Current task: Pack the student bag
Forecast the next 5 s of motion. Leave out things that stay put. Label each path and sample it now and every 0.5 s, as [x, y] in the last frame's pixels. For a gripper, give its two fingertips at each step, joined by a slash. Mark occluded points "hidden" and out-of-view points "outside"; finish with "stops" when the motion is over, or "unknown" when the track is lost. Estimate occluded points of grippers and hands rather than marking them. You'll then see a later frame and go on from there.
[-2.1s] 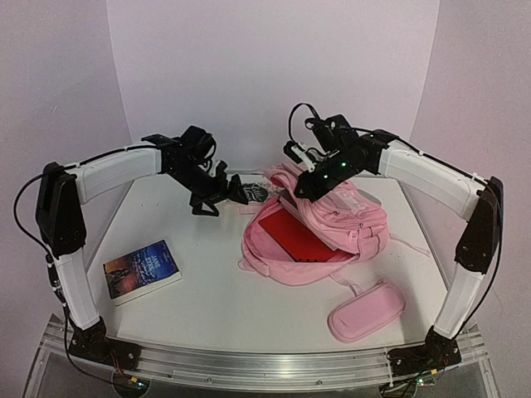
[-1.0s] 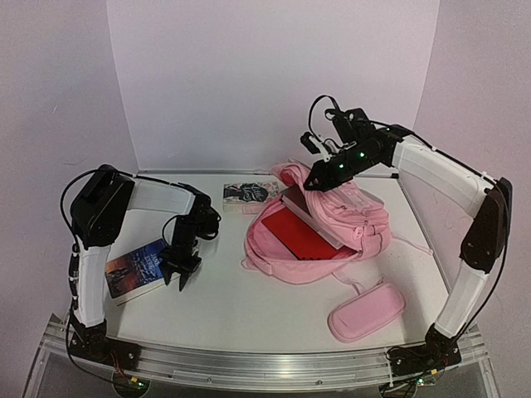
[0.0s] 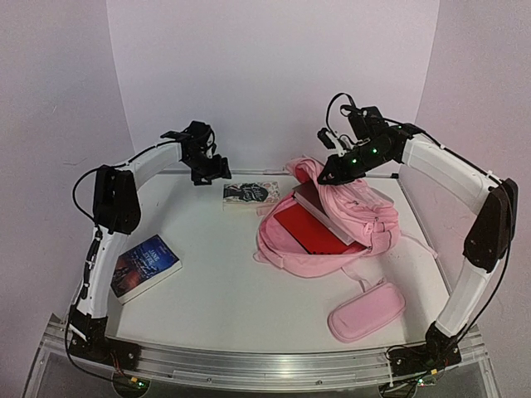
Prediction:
left gripper: [211, 183]/[231, 177] [211, 202]/[226, 194] [215, 205]/[227, 195] [218, 206]/[229, 199] [222, 205]/[226, 202] [213, 226]/[217, 223] [210, 197]/[226, 188] [211, 195]/[231, 183] [213, 197]/[232, 185] [217, 198]/[232, 186] [221, 199]/[232, 188]
right gripper: [318, 181]/[320, 184] [317, 181]/[320, 184] [317, 181]/[320, 185] [317, 182]/[319, 185] [317, 182]/[319, 185] [313, 178]/[318, 181] [284, 151]/[304, 155] [269, 166]/[283, 171] [259, 187]/[266, 193] [246, 205]/[256, 210] [237, 214]/[249, 219]

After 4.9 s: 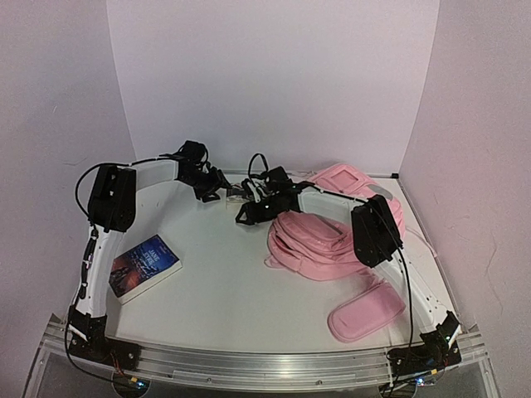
floral Little Women book: [254, 194] [254, 195] [254, 195] [254, 194] [255, 194] [256, 193] [257, 193] [255, 196] [247, 221] stops
left gripper: [220, 199]/[231, 187] [224, 199]/[234, 188] [227, 197]/[234, 187] [227, 202]/[233, 191] [228, 203]/[233, 193] [230, 199]/[235, 192] [231, 197]/[235, 192] [230, 200]/[234, 197] [235, 233]/[251, 224] [203, 197]/[226, 188] [216, 222]/[233, 219]
right gripper: [236, 220]/[248, 224] [244, 192]/[255, 198] [251, 187]/[263, 193] [253, 189]/[265, 196] [254, 190]/[265, 197] [253, 189]/[265, 196] [253, 190]/[265, 196] [254, 191]/[266, 197] [257, 184]/[275, 190] [258, 206]/[277, 210] [254, 215]/[271, 220]

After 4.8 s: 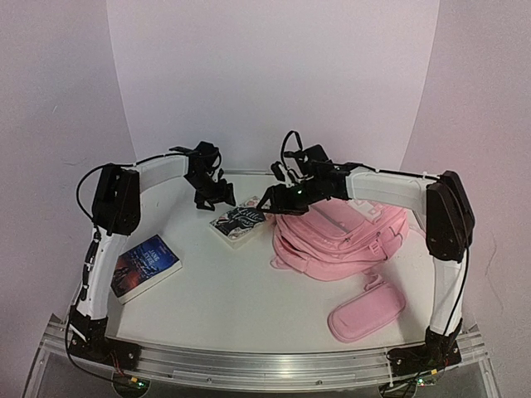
floral Little Women book: [243, 221] [249, 225] [249, 226] [247, 227] [238, 229] [234, 232] [235, 230] [232, 229] [229, 227] stops
left gripper: [214, 209]/[235, 205] [217, 238]/[232, 235] [206, 236]/[221, 231] [202, 226]/[218, 219] [202, 229]/[217, 220] [210, 242]/[223, 228] [219, 241]/[230, 227] [221, 239]/[230, 227] [221, 236]/[227, 227] stops
right gripper: [256, 208]/[275, 213] [252, 222]/[268, 227] [251, 227]/[259, 232] [254, 229]/[258, 233] [247, 230]/[252, 235] [246, 232]/[252, 237] [248, 231]/[254, 236] [258, 222]/[267, 228] [270, 211]/[283, 219] [291, 235]/[299, 240] [291, 242]/[299, 247]

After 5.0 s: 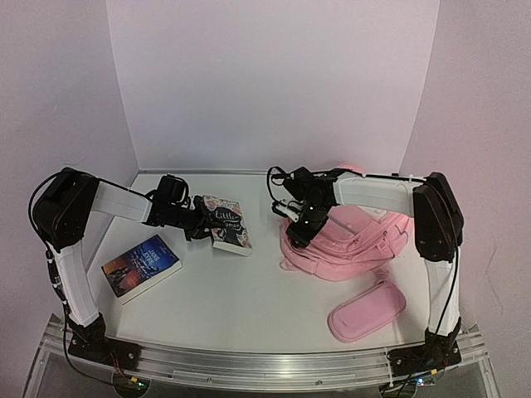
pink backpack: [346, 224] [346, 224] [341, 223] [317, 222] [316, 217] [315, 215] [314, 218] stops
floral Little Women book: [227, 226] [226, 225] [224, 222] [226, 197] [250, 204] [276, 209] [278, 222] [276, 228] [279, 224] [282, 219] [276, 224]
left gripper: [219, 235]/[226, 226] [219, 235]/[226, 225] [216, 231]/[223, 222] [217, 209]/[223, 199] [241, 214]/[247, 204] [267, 217]/[275, 207] [268, 229]/[275, 220] [265, 235]/[272, 226] [268, 232]/[275, 223] [266, 230]/[275, 220] [234, 229]/[256, 219]
right gripper: [291, 242]/[299, 247] [293, 247]/[299, 251] [290, 226]/[295, 230] [269, 177]/[272, 180] [270, 165]/[273, 169] [265, 162]/[268, 165] [260, 165]/[263, 168] stops

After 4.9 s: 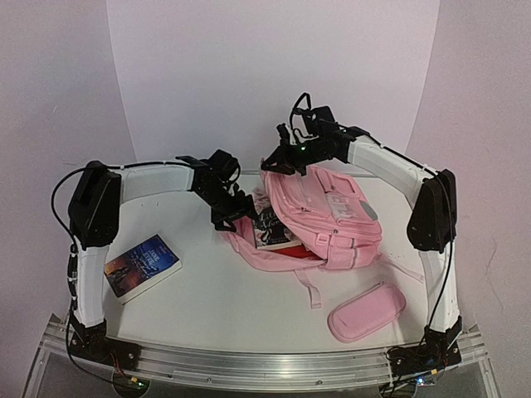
left gripper: [236, 231]/[258, 220] [227, 216]/[242, 211] [233, 215]/[248, 213] [237, 218]/[245, 217] [239, 210]/[245, 209] [239, 205]/[244, 203] [229, 196]/[240, 194] [242, 225]/[248, 223] [255, 256]/[260, 254] [260, 251]/[266, 249] [258, 251]/[264, 248]
right gripper: [261, 167]/[264, 170] [265, 167]/[269, 170] [268, 169]/[271, 173] [269, 173]/[271, 176] [273, 173]/[276, 177] stops

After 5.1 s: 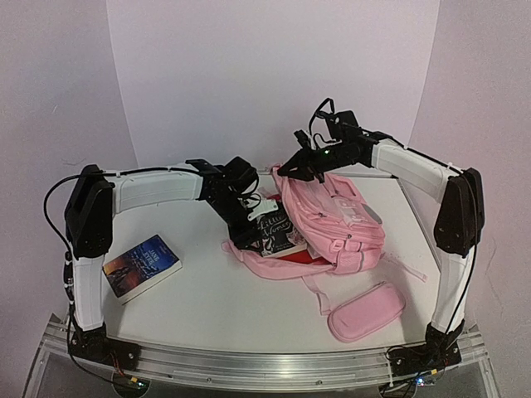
blue Jane Eyre book: [142, 269] [142, 269] [142, 269] [142, 269] [142, 269] [142, 269] [153, 260] [174, 244] [191, 231] [194, 234] [199, 234]
left gripper: [257, 251]/[263, 249] [250, 257]/[256, 256] [257, 239]/[263, 237] [225, 214]/[236, 215] [147, 251]/[178, 241] [108, 287]/[143, 264] [120, 282]/[148, 255] [144, 245]/[170, 225] [163, 224]/[188, 208] [170, 238]/[187, 228] [175, 240]/[192, 224]
right gripper: [277, 172]/[280, 175] [278, 173]/[280, 176] [279, 173]/[281, 176] [280, 173]/[282, 177] [274, 176]/[290, 181] [268, 179]/[291, 184] [256, 186]/[279, 190] [237, 196]/[260, 199] [217, 206]/[241, 207] [202, 221]/[219, 225] [203, 235]/[218, 238]

